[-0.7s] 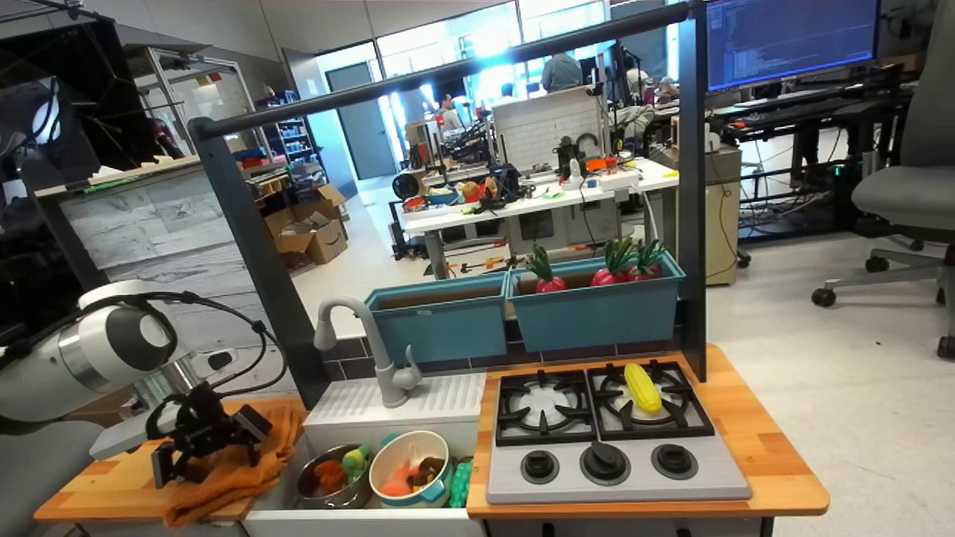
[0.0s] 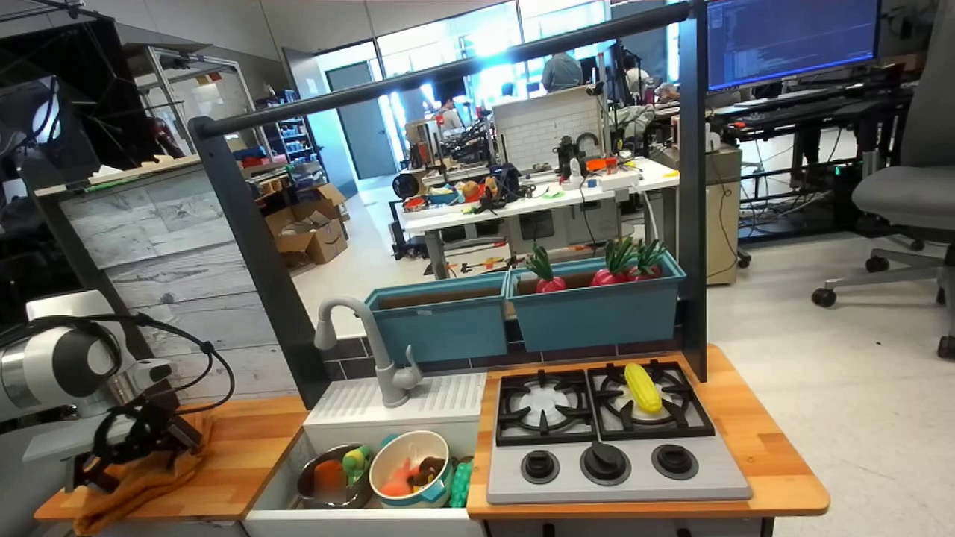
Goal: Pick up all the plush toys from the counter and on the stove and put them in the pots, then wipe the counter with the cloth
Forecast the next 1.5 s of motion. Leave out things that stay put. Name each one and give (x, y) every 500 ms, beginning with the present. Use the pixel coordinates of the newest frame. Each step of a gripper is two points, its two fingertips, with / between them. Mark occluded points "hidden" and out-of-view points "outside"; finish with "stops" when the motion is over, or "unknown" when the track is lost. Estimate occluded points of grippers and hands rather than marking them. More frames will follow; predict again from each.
orange cloth: (143, 474) (182, 468) (214, 478) (179, 468)
gripper: (182, 475)/(121, 498) (222, 475)/(165, 491) (242, 495)/(184, 512) (191, 433)/(130, 460)

